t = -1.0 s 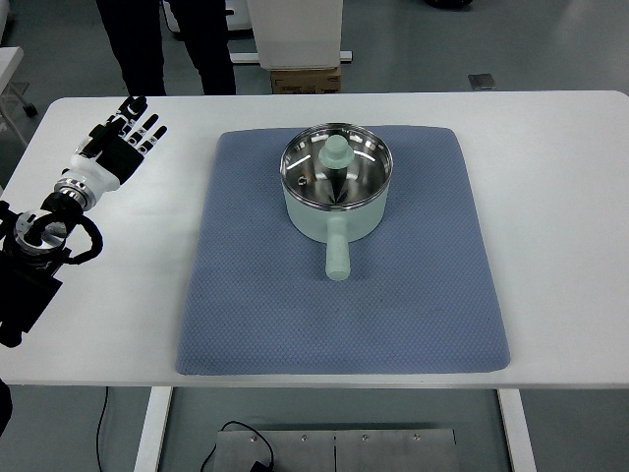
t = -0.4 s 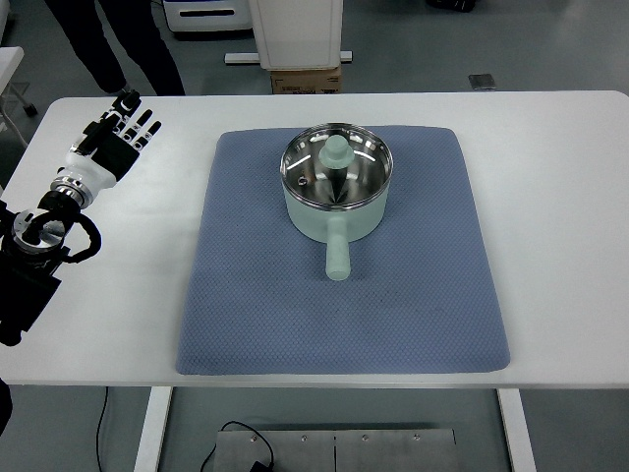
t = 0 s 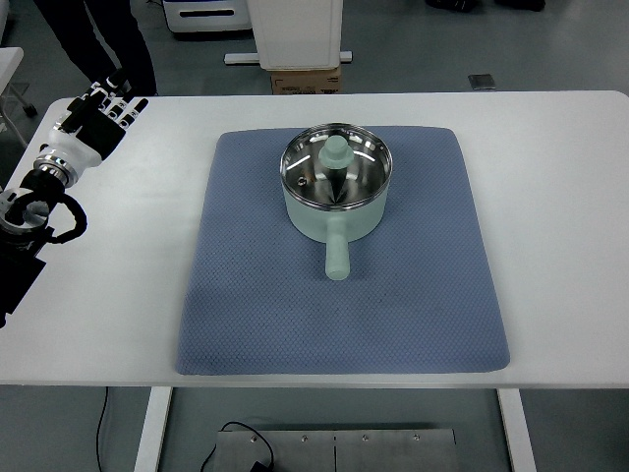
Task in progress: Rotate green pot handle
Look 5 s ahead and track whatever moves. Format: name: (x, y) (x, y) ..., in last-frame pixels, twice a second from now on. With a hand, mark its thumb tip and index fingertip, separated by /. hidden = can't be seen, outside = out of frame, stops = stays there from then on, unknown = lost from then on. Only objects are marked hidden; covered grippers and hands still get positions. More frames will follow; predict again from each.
green pot with lid: (336, 188) (336, 188) (336, 188) (336, 188) (336, 188) (335, 188) (330, 187) (327, 186) (322, 184) (318, 182) (314, 179)
black and white robot hand: (115, 75)/(125, 79) (199, 4)/(224, 2) (411, 61)/(426, 40) (407, 244)/(425, 207) (373, 324)/(393, 276) (338, 319)/(359, 268) (316, 309)/(335, 259) (303, 306)/(321, 256) (272, 292)/(287, 241) (252, 277)/(265, 227) (227, 255)/(234, 208)

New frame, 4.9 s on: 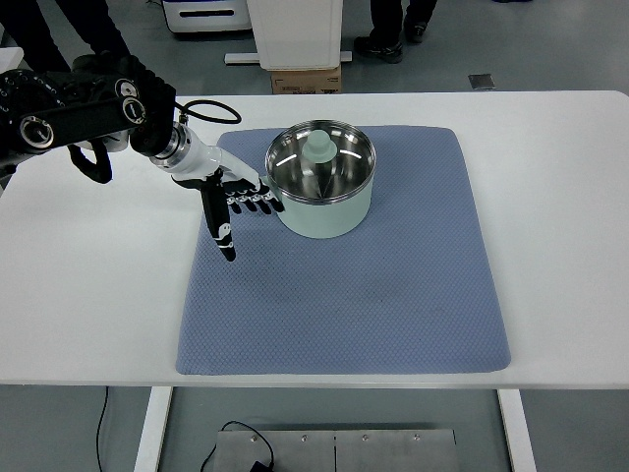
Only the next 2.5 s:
black and white robot hand: (231, 260)/(239, 212) (207, 236)/(210, 188) (204, 178)/(201, 127) (236, 97)/(238, 64) (175, 29)/(192, 24) (120, 35)/(138, 47)

